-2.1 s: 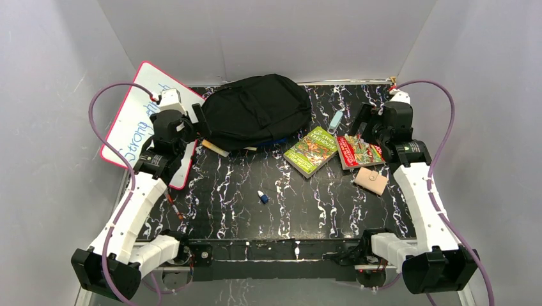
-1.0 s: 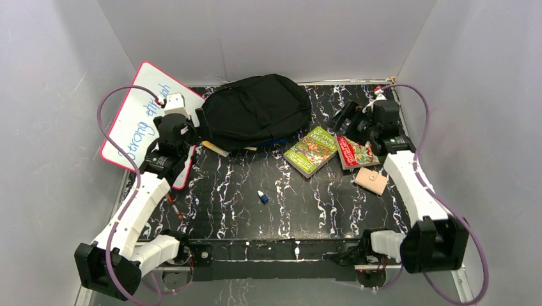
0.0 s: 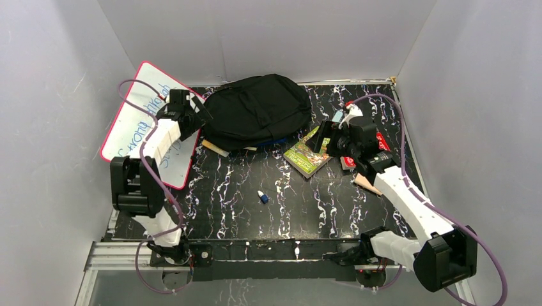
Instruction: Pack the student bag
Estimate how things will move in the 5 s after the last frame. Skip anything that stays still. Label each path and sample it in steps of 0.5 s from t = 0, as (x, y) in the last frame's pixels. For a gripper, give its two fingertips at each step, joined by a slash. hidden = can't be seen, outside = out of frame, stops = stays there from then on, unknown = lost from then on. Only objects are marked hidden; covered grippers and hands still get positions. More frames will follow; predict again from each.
black backpack: (256, 112) (256, 112) (260, 102) (275, 91) (295, 85) (309, 82) (292, 95) (275, 107) (266, 118) (265, 123) (265, 124)
left gripper: (198, 97)/(212, 118) (204, 99)/(213, 115) (216, 85)/(221, 95) (242, 70)/(245, 76) (273, 63)/(275, 68) (296, 60)/(298, 64) (283, 72)/(285, 76) (270, 84)/(273, 88) (262, 95)/(264, 99) (258, 101)/(261, 105) (257, 104)/(259, 108)
right gripper: (324, 122)/(312, 150) (324, 131)/(309, 157) (326, 134)/(312, 160) (331, 136)/(317, 160) (337, 138)/(324, 160) (342, 139)/(329, 159) (342, 132)/(329, 148) (342, 125)/(329, 137) (337, 117)/(320, 131) (333, 111)/(312, 129) (332, 110)/(311, 128)

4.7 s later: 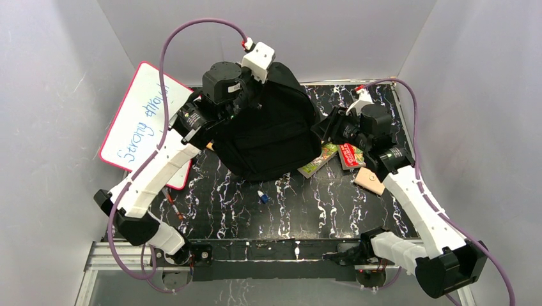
black backpack: (264, 123) (265, 124) (266, 125) (267, 127) (268, 128) (269, 129) (270, 129) (271, 131) stops
left gripper: (257, 103)/(259, 107) (257, 104)/(259, 109) (258, 106)/(261, 110) (260, 107)/(263, 111) (261, 108)/(264, 112) (261, 109)/(264, 114) (262, 111)/(264, 115) (261, 115)/(263, 118) (260, 118)/(263, 121) stops
right gripper: (332, 110)/(312, 128) (331, 110)/(311, 128) (327, 115)/(312, 128) (314, 113)/(306, 119) (299, 105)/(295, 110) (288, 98)/(283, 103) (277, 91)/(271, 97) (301, 103)/(290, 114) (318, 112)/(303, 128) (303, 105)/(294, 120) (302, 104)/(299, 110)

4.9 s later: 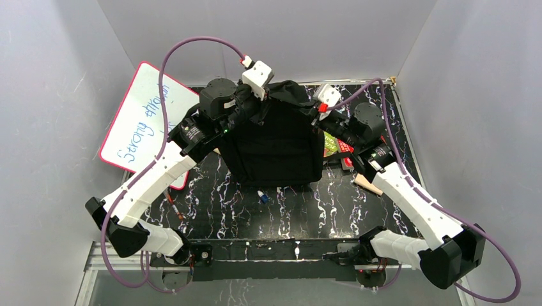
left gripper: (260, 120)/(263, 123) (273, 108)/(257, 132) (282, 113)/(266, 135) (291, 116)/(273, 136) (291, 112)/(276, 132) (292, 108)/(278, 128) (284, 107)/(271, 129) (268, 105)/(261, 127) (249, 115)/(246, 126) (234, 119)/(234, 125) (228, 120)/(227, 126)
right gripper: (302, 104)/(298, 110) (306, 104)/(303, 109) (303, 104)/(300, 108) (301, 103)/(298, 107) (301, 104)/(298, 108) (301, 105)/(298, 109) (303, 105)/(300, 110) (306, 106)/(303, 110) (309, 107)/(306, 111) (310, 109)/(307, 113) (311, 111)/(308, 115)

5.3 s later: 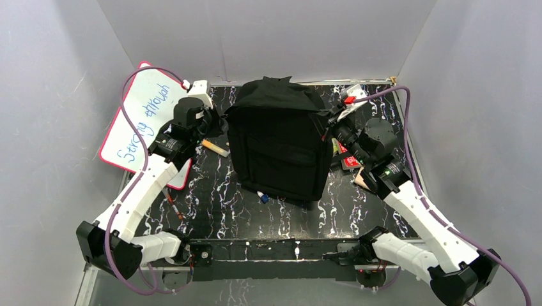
black backpack: (279, 139) (279, 141) (280, 143) (280, 142) (277, 141) (276, 145) (275, 146) (275, 147) (276, 131) (276, 118) (278, 114)
left gripper: (227, 123)/(226, 128) (227, 134)/(226, 139) (229, 141)/(228, 146) (229, 125)/(226, 131) (232, 120)/(229, 125) (237, 118)/(233, 124) (239, 119)/(236, 124) (241, 119)/(237, 124) (243, 106)/(239, 112) (245, 96)/(240, 102) (243, 96)/(239, 102)
right gripper: (312, 112)/(309, 116) (314, 113)/(312, 117) (314, 113)/(312, 118) (319, 104)/(307, 118) (303, 90)/(291, 114) (279, 85)/(273, 106) (269, 84)/(266, 102) (262, 89)/(264, 102) (270, 82)/(272, 92) (277, 77)/(279, 84) (281, 80)/(282, 86)

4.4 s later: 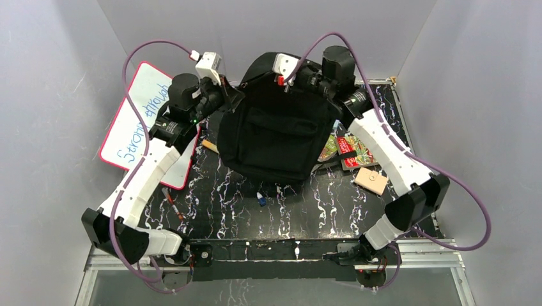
black backpack: (276, 118) (278, 115) (280, 111) (281, 108) (282, 105) (276, 99) (262, 95) (266, 98) (278, 107) (284, 105) (290, 99)
left gripper: (245, 96)/(240, 101) (243, 96)/(240, 102) (241, 97)/(239, 103) (239, 96)/(236, 106) (236, 91)/(229, 114) (235, 98)/(227, 120) (222, 110)/(221, 132) (227, 129)/(233, 146) (239, 130)/(244, 142) (243, 125)/(247, 134) (243, 110)/(246, 117)
right gripper: (277, 77)/(279, 84) (281, 80)/(281, 86) (284, 82)/(284, 88) (289, 84)/(288, 90) (299, 75)/(298, 84) (298, 52)/(295, 78) (287, 51)/(283, 75) (292, 59)/(287, 82) (304, 75)/(299, 97) (312, 80)/(307, 101) (323, 80)/(319, 102)

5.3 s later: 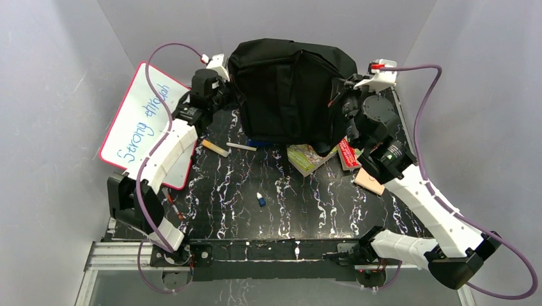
black backpack: (290, 93) (276, 108) (282, 124) (287, 138) (287, 139) (287, 139) (287, 139) (288, 139) (285, 135) (281, 128) (270, 123)
white pen: (241, 146) (235, 155) (234, 155) (234, 156) (234, 156) hidden hidden (234, 156) stops
blue stapler: (263, 139) (247, 145) hidden hidden hidden hidden hidden hidden hidden hidden hidden
left gripper: (241, 95)/(243, 101) (231, 87)/(232, 94) (243, 92)/(242, 102) (254, 98)/(250, 111) (292, 115)/(287, 132) (320, 141)/(315, 150) (317, 138)/(313, 144) (309, 129)/(305, 133) (290, 118)/(286, 122) (265, 106)/(261, 111) (254, 99)/(251, 104)
right gripper: (335, 82)/(329, 106) (331, 112)/(326, 132) (338, 125)/(332, 143) (343, 135)/(336, 152) (342, 139)/(331, 157) (351, 144)/(341, 162) (353, 149)/(343, 166) (353, 153)/(343, 169) (353, 152)/(343, 168) (353, 147)/(344, 164) (350, 144)/(343, 162)

